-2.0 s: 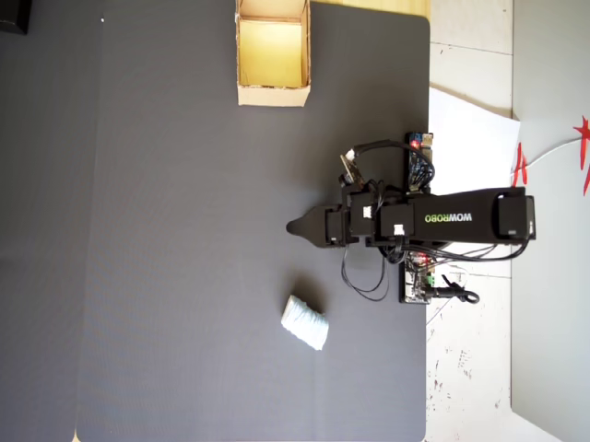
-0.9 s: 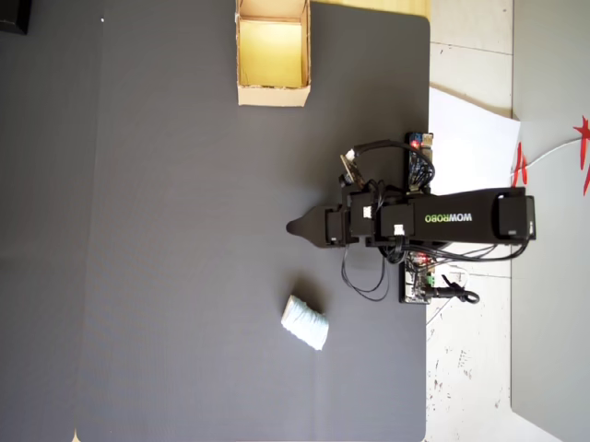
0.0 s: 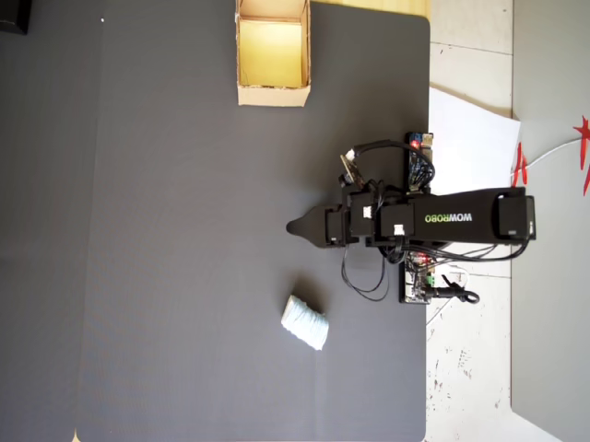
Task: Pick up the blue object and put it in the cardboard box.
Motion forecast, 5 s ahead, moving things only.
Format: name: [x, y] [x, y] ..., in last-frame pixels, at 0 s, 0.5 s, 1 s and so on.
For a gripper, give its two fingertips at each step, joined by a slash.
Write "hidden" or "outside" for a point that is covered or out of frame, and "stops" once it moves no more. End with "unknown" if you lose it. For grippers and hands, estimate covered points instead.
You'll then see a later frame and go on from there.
black robot gripper: [288, 227]/[290, 227] [288, 227]/[290, 227] [288, 227]/[290, 227] [288, 227]/[290, 227] [288, 227]/[290, 227] [288, 227]/[290, 227] [288, 227]/[290, 227] [287, 238]/[290, 237] [289, 259]/[298, 256] [299, 278]/[315, 270] [300, 315]/[323, 296]

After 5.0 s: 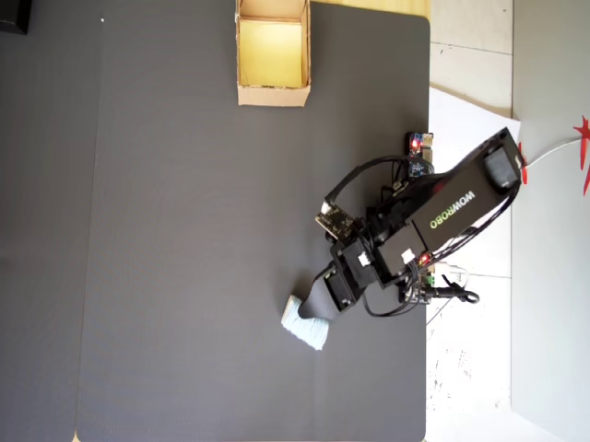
light blue spool of thread: [305, 322] [305, 323] [301, 316] [291, 289] [285, 240] [284, 167] [277, 83] [277, 42] [267, 39] [283, 56] [286, 60]
black robot gripper: [300, 315]/[323, 296] [297, 334]/[319, 308] [292, 335]/[309, 311] [281, 304]/[297, 289] [273, 250]/[289, 245] [272, 166]/[284, 183] [266, 70]/[274, 102] [271, 23]/[276, 61] [272, 33]/[276, 73] [267, 98]/[273, 130] [274, 187]/[288, 203]

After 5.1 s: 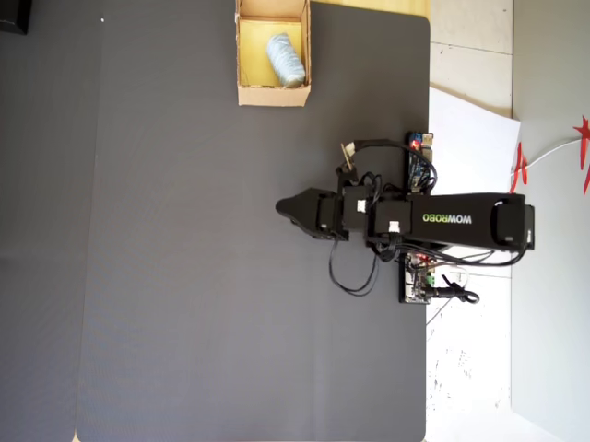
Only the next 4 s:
black robot gripper: [277, 205]/[291, 219] [287, 214]/[290, 215] stops

